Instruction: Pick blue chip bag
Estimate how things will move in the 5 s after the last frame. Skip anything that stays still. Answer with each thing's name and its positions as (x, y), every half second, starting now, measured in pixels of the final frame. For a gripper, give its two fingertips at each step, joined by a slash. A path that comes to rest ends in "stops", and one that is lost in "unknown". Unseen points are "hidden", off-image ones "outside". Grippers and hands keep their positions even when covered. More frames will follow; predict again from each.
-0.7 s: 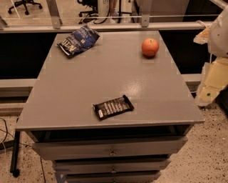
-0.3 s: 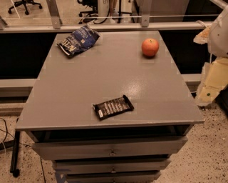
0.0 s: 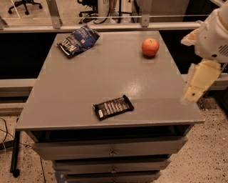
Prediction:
robot gripper with yellow fingers: (187, 103)/(183, 99) (137, 90)/(134, 86) (111, 81)/(109, 78) (98, 76)/(95, 73) (86, 71)/(84, 68) (79, 66)/(77, 62) (80, 58)/(78, 55) (80, 51)/(79, 48) (79, 47)/(78, 44) (79, 44)/(78, 41) (80, 42)/(79, 39)

